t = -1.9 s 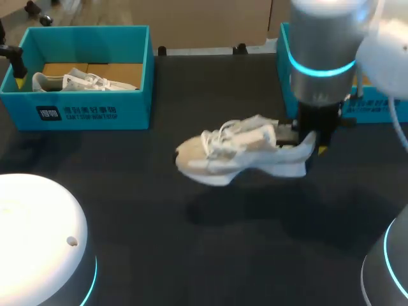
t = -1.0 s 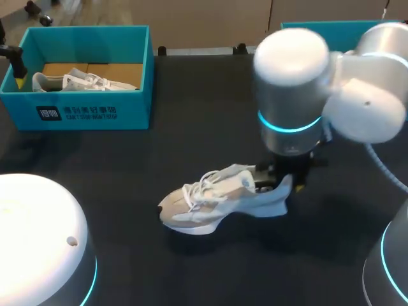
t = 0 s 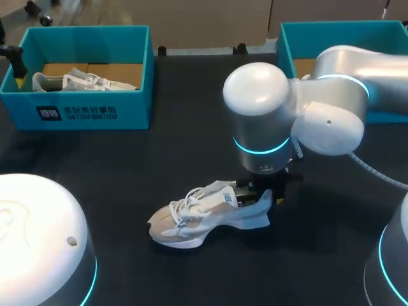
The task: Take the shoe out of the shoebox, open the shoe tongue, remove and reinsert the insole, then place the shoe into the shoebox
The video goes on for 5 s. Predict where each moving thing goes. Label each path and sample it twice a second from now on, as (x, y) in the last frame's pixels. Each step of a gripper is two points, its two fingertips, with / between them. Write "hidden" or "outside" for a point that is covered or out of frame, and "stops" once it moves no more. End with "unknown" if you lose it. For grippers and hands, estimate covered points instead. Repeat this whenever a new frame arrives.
robot's right gripper: (268, 202)/(275, 201) (273, 208)/(279, 207) (258, 205)/(286, 205) (255, 186)/(292, 183) (271, 188)/(303, 173) (284, 196)/(300, 174) (299, 200)/(303, 176) (308, 209)/(309, 182) (317, 216)/(316, 188) (315, 213)/(313, 185) (298, 217)/(294, 188)

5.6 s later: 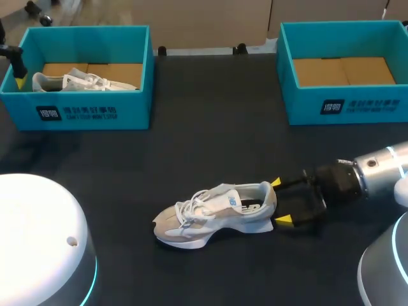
robot's left gripper: (19, 86)/outside (19, 86)/outside (19, 86)/outside (19, 86)/outside (19, 86)/outside (19, 86)/outside (41, 88)/(2, 95) (51, 89)/(16, 105) (78, 114)/(59, 137) (84, 128)/(83, 151) (92, 142)/(112, 162)
robot's right gripper: (277, 221)/(270, 192) (268, 222)/(260, 193) (259, 223)/(250, 194) (254, 226)/(245, 197) (251, 224)/(244, 199) stops

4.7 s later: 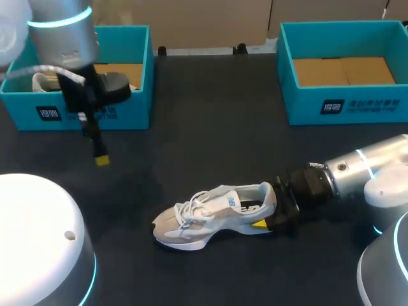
robot's left gripper: (96, 139)/(103, 162) (94, 151)/(120, 167) (125, 187)/(164, 190) (135, 185)/(175, 186) (170, 198)/(211, 196) (194, 196)/(233, 193) (204, 196)/(240, 196) (211, 199)/(245, 201) (211, 201)/(239, 205) (212, 205)/(237, 212) (216, 206)/(229, 211)

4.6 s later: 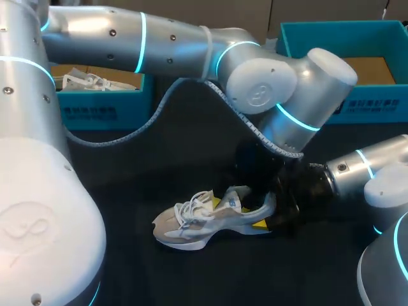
robot's left gripper: (213, 206)/(235, 213) (215, 206)/(228, 211) (213, 205)/(226, 210) (215, 203)/(221, 205) (203, 201)/(204, 201) (171, 207)/(173, 207) (165, 221)/(166, 220) (153, 228)/(167, 223) (143, 218)/(167, 210) (147, 192)/(166, 193) (164, 171)/(168, 174)

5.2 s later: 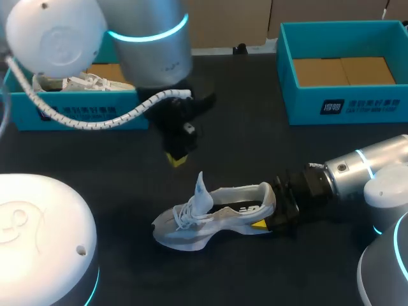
robot's left gripper: (177, 164)/(177, 165) (189, 158)/(189, 158) (219, 166)/(220, 167) (232, 183)/(233, 183) (235, 188)/(235, 189) (243, 201)/(243, 201) (237, 213)/(237, 213) (234, 218)/(234, 219) (236, 214)/(236, 226) (235, 210)/(236, 223) (237, 211)/(238, 213)

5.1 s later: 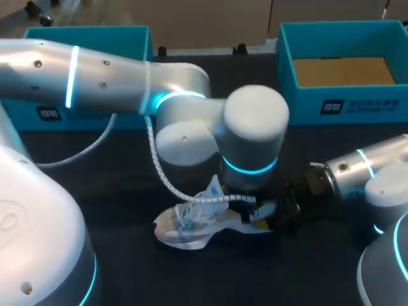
robot's left gripper: (238, 210)/(238, 211) (235, 201)/(235, 202) (229, 197)/(229, 198) (231, 191)/(232, 192) (239, 185)/(241, 199) (239, 192)/(243, 208) (245, 195)/(251, 211) (246, 194)/(252, 208) (244, 198)/(249, 208) (247, 200)/(248, 202) (245, 197)/(250, 207)

